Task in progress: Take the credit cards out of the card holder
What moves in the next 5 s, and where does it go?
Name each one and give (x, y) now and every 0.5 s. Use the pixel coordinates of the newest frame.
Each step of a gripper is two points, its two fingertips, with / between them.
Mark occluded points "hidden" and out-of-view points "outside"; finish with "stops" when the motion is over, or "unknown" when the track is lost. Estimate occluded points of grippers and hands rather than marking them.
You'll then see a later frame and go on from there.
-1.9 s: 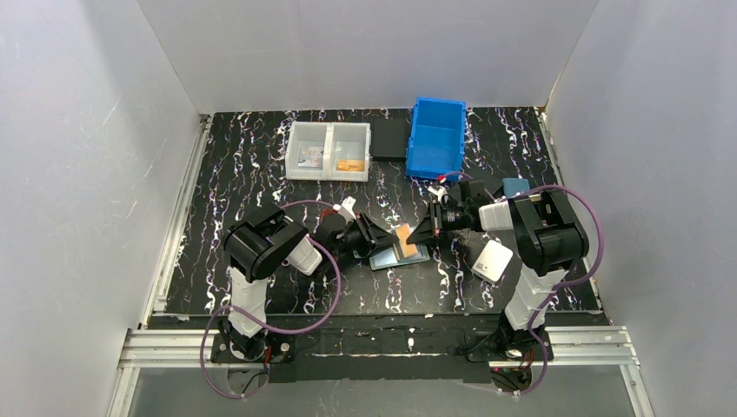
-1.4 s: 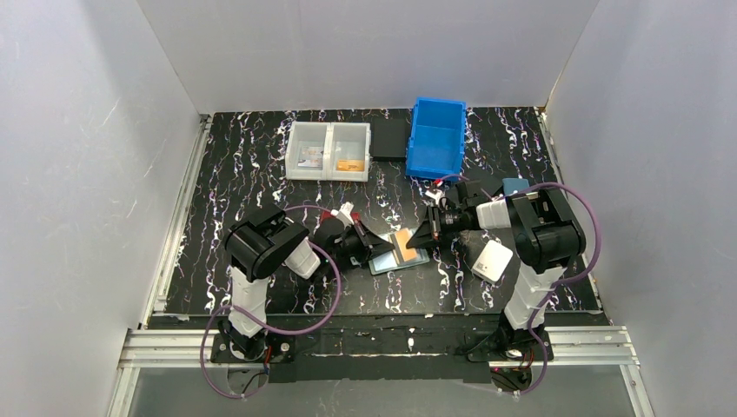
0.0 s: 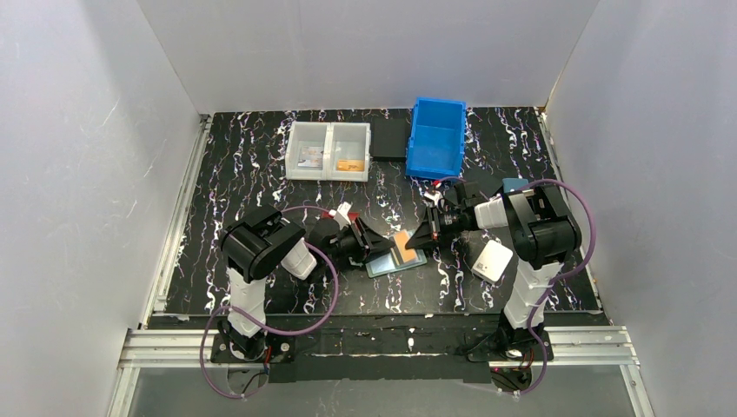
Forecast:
orange credit card: (402, 247) (402, 246) (402, 246) (400, 247) (397, 252) (394, 258) (390, 260) (382, 264) (376, 268) (381, 260) (390, 253)
robot's left gripper: (390, 250)/(394, 244) (394, 249)/(398, 242) (394, 246)/(397, 242) (394, 247)/(394, 247) (387, 254)/(388, 254) (384, 259)/(385, 259) (382, 262)/(382, 262) (374, 267)/(374, 267) (366, 267)/(367, 267) (374, 256)/(375, 256) (383, 254)/(384, 254)

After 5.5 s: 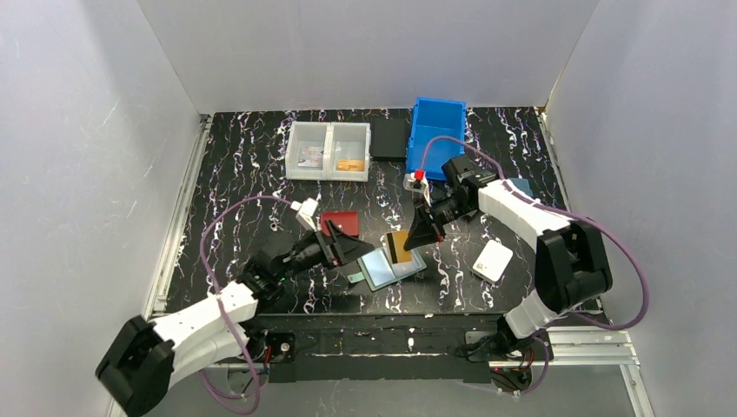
orange credit card: (398, 247) (395, 234) (392, 222) (387, 222) (369, 210) (343, 173) (342, 155) (345, 155) (349, 154) stops
robot's left gripper: (361, 249)/(373, 245) (359, 242)/(359, 219) (379, 226)/(378, 204) (381, 217)/(381, 216) (367, 218)/(368, 218) (341, 175)/(341, 176) (345, 144)/(346, 145) (348, 145)/(348, 146) (353, 153)/(354, 154) (353, 162)/(354, 163) (349, 147)/(352, 156)
robot's right gripper: (404, 247)/(404, 247) (410, 208)/(410, 208) (396, 222)/(396, 222) (392, 222)/(392, 222) (409, 246)/(406, 214) (436, 225)/(452, 199) (433, 239)/(445, 218) (441, 236)/(453, 217) stops

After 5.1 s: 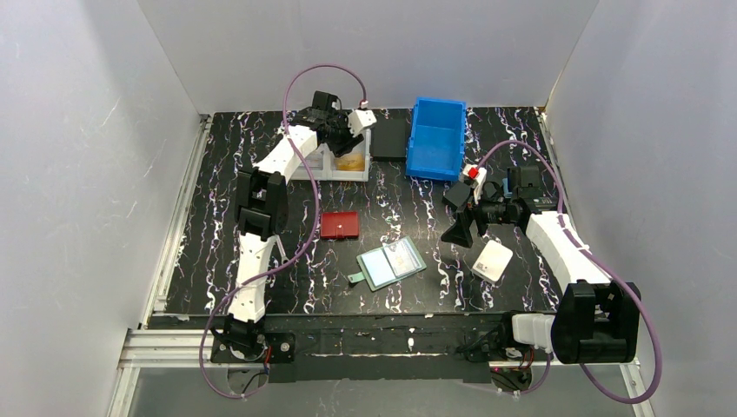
robot's left gripper: (346, 142)/(351, 152) (317, 132)/(344, 143) (321, 230)/(340, 217) (356, 266)/(379, 261) (373, 265)/(394, 261) (379, 266)/(396, 261) (374, 270)/(390, 265) (376, 266)/(392, 261) (378, 266)/(392, 259) (379, 269)/(392, 261) (385, 265)/(397, 259)
robot's right gripper: (441, 237)/(452, 216) (446, 235)/(458, 214) (447, 235)/(463, 215) (430, 248)/(443, 231) (414, 246)/(418, 244) (406, 253)/(411, 252) stops

